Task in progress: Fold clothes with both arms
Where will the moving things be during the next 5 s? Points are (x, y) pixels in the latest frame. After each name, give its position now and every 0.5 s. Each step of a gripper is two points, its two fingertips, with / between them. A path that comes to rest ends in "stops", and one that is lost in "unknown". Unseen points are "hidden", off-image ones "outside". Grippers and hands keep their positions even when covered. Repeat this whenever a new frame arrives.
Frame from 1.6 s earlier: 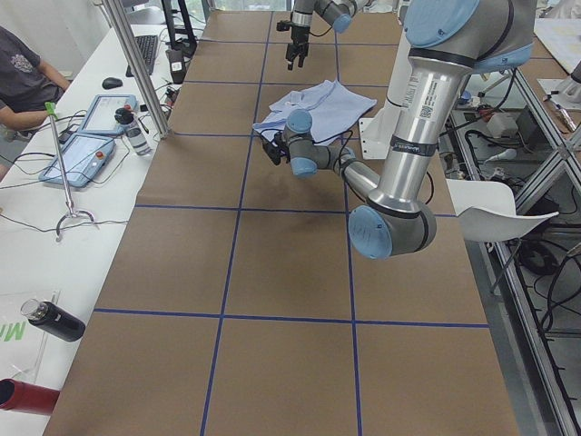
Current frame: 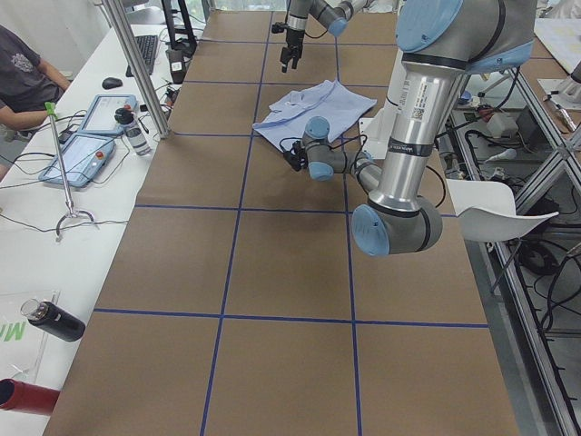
light blue shirt: (315, 115) (315, 115) (312, 118) (298, 126) (281, 136) (272, 142) stops
robot's left gripper: (305, 166)/(300, 161) (303, 157)/(303, 157) (294, 156)/(294, 156) (249, 168)/(249, 168) (213, 165)/(213, 165) (211, 158)/(209, 150) (227, 157)/(225, 147) (235, 161)/(234, 151) stops
robot's right gripper: (285, 73)/(294, 70) (284, 74)/(293, 70) (284, 74)/(293, 71) (284, 74)/(293, 70) (284, 75)/(293, 71) (281, 85)/(290, 81) (298, 111)/(302, 104) (310, 121)/(307, 109) (315, 131)/(309, 117) (317, 131)/(309, 116) (320, 131)/(312, 117)

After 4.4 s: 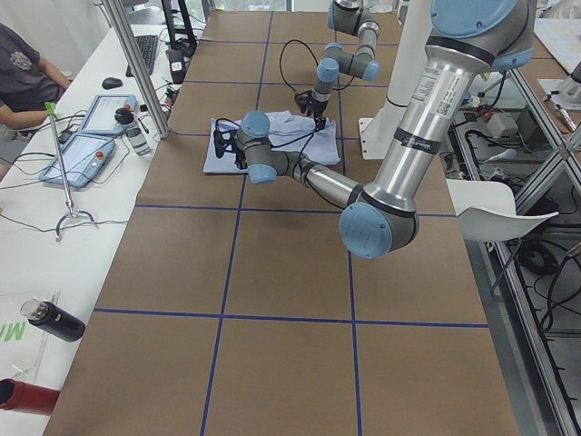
robot's left gripper: (237, 163)/(236, 153) (237, 162)/(236, 152) (237, 162)/(236, 152) (238, 161)/(236, 151) (238, 159)/(237, 149) (239, 156)/(238, 145) (239, 155)/(238, 145) (240, 155)/(239, 145) (240, 155)/(239, 145) (241, 153)/(239, 143) (242, 150)/(240, 140)
robot's right gripper: (316, 131)/(309, 117) (319, 131)/(312, 117) (323, 129)/(315, 115) (325, 116)/(316, 102) (327, 105)/(319, 91) (324, 113)/(315, 99) (312, 126)/(304, 111) (305, 125)/(297, 109) (301, 112)/(293, 97) (299, 103)/(291, 88) (285, 117)/(278, 102)

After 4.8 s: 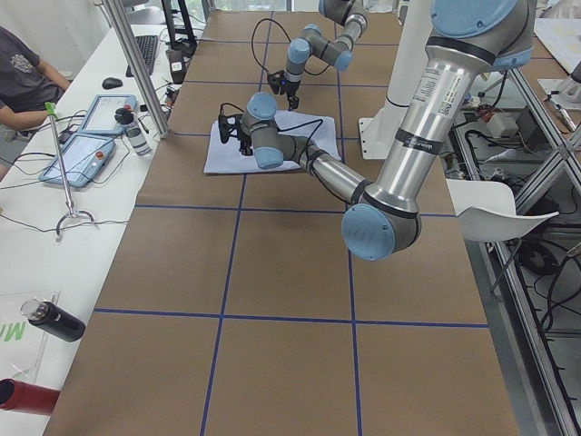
robot's right gripper: (291, 110)/(283, 95) (277, 119)/(271, 105) (279, 111)/(276, 97) (294, 110)/(301, 100) (302, 113)/(316, 110) (311, 118)/(324, 115) (315, 120)/(328, 117) stops

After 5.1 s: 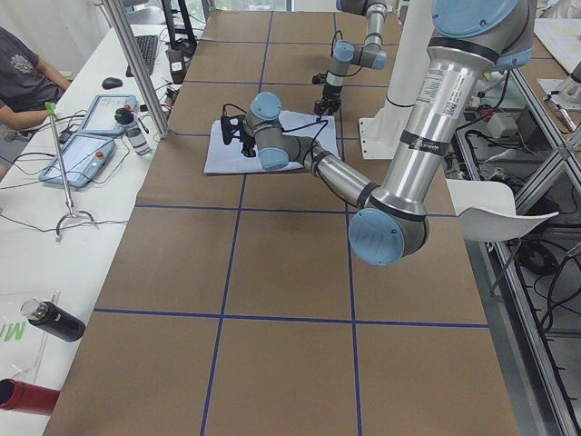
robot's left gripper: (244, 152)/(242, 142) (244, 153)/(243, 142) (246, 153)/(245, 143) (285, 152)/(281, 143) (322, 162)/(316, 152) (333, 163)/(327, 153) (341, 165)/(335, 155) (342, 163)/(338, 156) (340, 157)/(340, 157) (342, 140)/(342, 139) (324, 128)/(324, 128)
robot's right gripper: (318, 122)/(327, 121) (322, 122)/(322, 122) (323, 119)/(323, 119) (325, 118)/(326, 118) (326, 117)/(326, 117) (326, 116)/(326, 116) (326, 116)/(327, 116) (327, 117)/(328, 117) (327, 117)/(328, 117) (329, 109)/(329, 109) (316, 100)/(317, 100)

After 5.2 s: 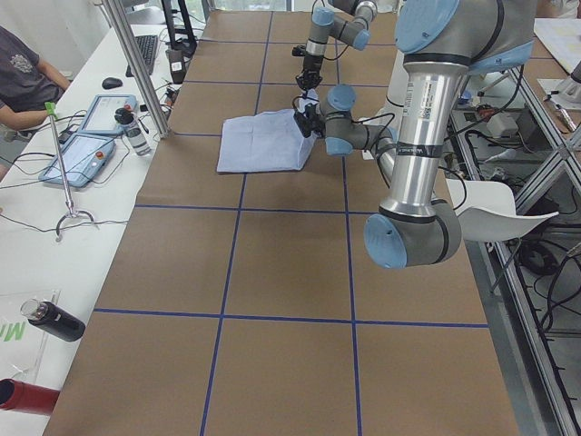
light blue shirt: (269, 138) (260, 139) (252, 140) (247, 138) stops
robot's left gripper: (307, 127)/(307, 126) (276, 127)/(276, 126) (249, 134)/(249, 133) (230, 129)/(230, 129) (222, 131)/(222, 131) (217, 141)/(217, 141) (211, 145)/(209, 141) (197, 149)/(194, 139) (196, 168)/(196, 157) (189, 210)/(194, 199) (170, 257)/(180, 245)
robot's right gripper: (303, 99)/(304, 99) (278, 100)/(278, 100) (256, 104)/(256, 104) (243, 101)/(244, 100) (236, 103)/(237, 103) (231, 107)/(232, 107) (223, 108)/(225, 107) (202, 94)/(218, 90) (204, 76)/(217, 69) (217, 47)/(224, 39) (234, 23)/(236, 16)

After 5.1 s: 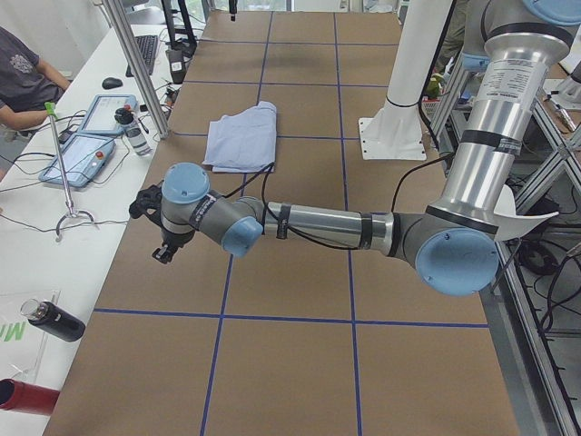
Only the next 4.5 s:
robot's left gripper: (167, 265)/(178, 253) (169, 293)/(186, 272) (188, 296)/(211, 267) (217, 288)/(238, 260) (227, 298)/(244, 267) (230, 312)/(242, 278) (234, 314)/(245, 281) (233, 316)/(245, 283) (234, 320)/(247, 288) (236, 321)/(248, 289)
robot's right gripper: (236, 19)/(237, 11) (242, 6)/outside (250, 6)/outside (258, 5)/outside (264, 7)/outside (270, 9)/(269, 1) (274, 9)/(273, 1) (276, 9)/(274, 1) (277, 10)/(276, 3) (280, 12)/(279, 5)

